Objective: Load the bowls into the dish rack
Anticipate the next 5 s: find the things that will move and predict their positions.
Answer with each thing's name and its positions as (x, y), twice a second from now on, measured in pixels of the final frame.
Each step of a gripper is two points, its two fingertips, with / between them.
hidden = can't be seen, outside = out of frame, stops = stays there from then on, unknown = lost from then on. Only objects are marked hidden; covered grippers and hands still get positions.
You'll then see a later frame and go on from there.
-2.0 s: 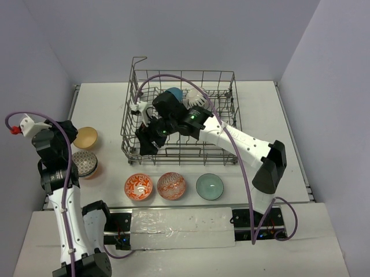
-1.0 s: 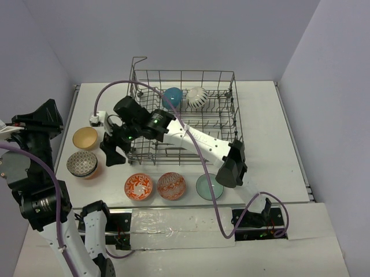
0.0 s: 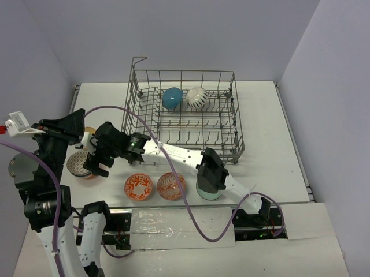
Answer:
robot's left gripper: (78, 110)/(81, 108) (88, 114)/(91, 112) (91, 116)/(94, 114) (93, 118)/(96, 116) (89, 122)/(93, 119) (76, 121)/(80, 118) (64, 121)/(68, 116) (57, 135)/(61, 130) (65, 150)/(70, 144) (78, 155)/(82, 150) (76, 156)/(80, 151)
robot's right gripper: (93, 175)/(97, 155) (84, 171)/(89, 151) (86, 174)/(91, 155) (86, 175)/(91, 157) (86, 175)/(90, 157) (98, 173)/(103, 155) (105, 169)/(107, 149) (114, 180)/(112, 161) (133, 177)/(127, 154) (168, 148)/(167, 126) (172, 144)/(170, 123)

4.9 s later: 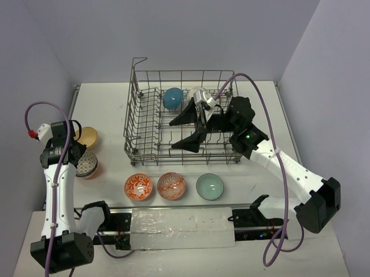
robot's left gripper: (75, 156)/(78, 151) (76, 155)/(79, 150) (67, 158)/(71, 152) (64, 163)/(68, 157) (63, 164)/(67, 158) (66, 167)/(69, 161) stops
robot's right gripper: (171, 145)/(169, 123) (172, 142)/(171, 121) (171, 140)/(170, 121) (174, 136)/(173, 117) (174, 135)/(175, 116) (175, 133)/(176, 115) (175, 133)/(177, 115) (174, 133)/(177, 116) (174, 132)/(178, 115) stops

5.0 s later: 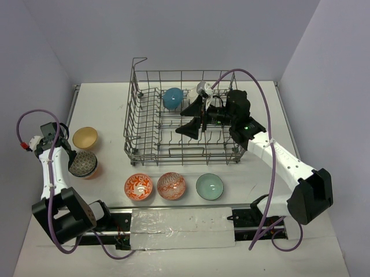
robot's left gripper: (66, 170)/(70, 163) (66, 170)/(69, 164) (66, 171)/(69, 165) (67, 170)/(70, 165) (69, 168)/(70, 164) (73, 170)/(74, 167) (72, 166)/(72, 166) (74, 161)/(75, 159) (66, 155)/(67, 153) (63, 163)/(64, 161) (67, 165)/(68, 163)
robot's right gripper: (176, 130)/(180, 113) (175, 130)/(180, 115) (175, 130)/(180, 114) (176, 130)/(181, 114) (176, 129)/(181, 114) (176, 129)/(181, 114) (176, 129)/(181, 114) (175, 129)/(180, 115) (166, 135)/(169, 121) stops

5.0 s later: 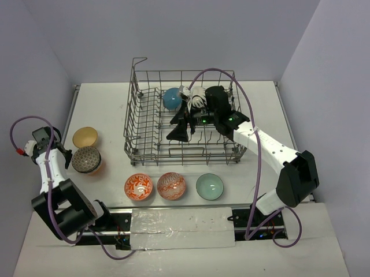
brown patterned bowl: (86, 159) (89, 159) (96, 158) (100, 158) stops
blue patterned bowl: (87, 162) (90, 161) (97, 160) (101, 160) stops
robot's left gripper: (67, 166)/(68, 163) (71, 164)/(72, 162) (80, 158)/(81, 156) (86, 155)/(87, 153) (83, 147)/(84, 145) (57, 122)/(59, 119) (34, 116)/(36, 113) (28, 114)/(30, 110) (41, 118)/(43, 114) (46, 120)/(49, 117) (47, 120)/(49, 117)
robot's right gripper: (166, 137)/(170, 123) (167, 137)/(170, 122) (167, 137)/(171, 122) (167, 136)/(171, 122) (168, 137)/(172, 123) (142, 138)/(143, 119) (119, 164)/(118, 146) (113, 182)/(110, 164) (104, 179)/(101, 160) stops

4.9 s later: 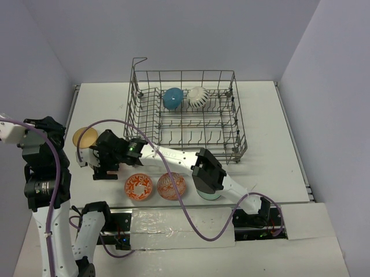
brown patterned bowl: (102, 158) (102, 158) (102, 158) (102, 158) (102, 157) (103, 156) (103, 154) (102, 153) (100, 153) stops
robot's right gripper: (103, 179)/(100, 160) (106, 176)/(104, 159) (108, 174)/(107, 160) (108, 171)/(107, 161) (107, 169)/(107, 164) (105, 167)/(105, 165) (103, 165)/(103, 164) (103, 164)/(103, 163) (101, 163)/(101, 162) (97, 158)/(97, 157) (98, 158)/(98, 157)

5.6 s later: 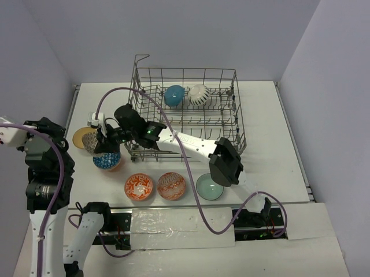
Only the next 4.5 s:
brown patterned bowl: (94, 144) (107, 129) (153, 106) (187, 99) (213, 96) (213, 91) (216, 84) (217, 84) (220, 86) (219, 87)
robot's left gripper: (42, 122)/(44, 118) (37, 115)/(39, 111) (71, 104)/(74, 101) (94, 106)/(97, 104) (99, 106)/(102, 104) (100, 106)/(104, 104) (101, 106)/(105, 104) stops
robot's right gripper: (94, 152)/(94, 151) (99, 139)/(99, 138) (146, 116)/(147, 115) (197, 97)/(197, 96) (208, 93)/(208, 93) (215, 84)/(215, 84) (218, 75)/(218, 75) (218, 72)/(218, 73) (221, 74)/(221, 74) (220, 77)/(220, 77)

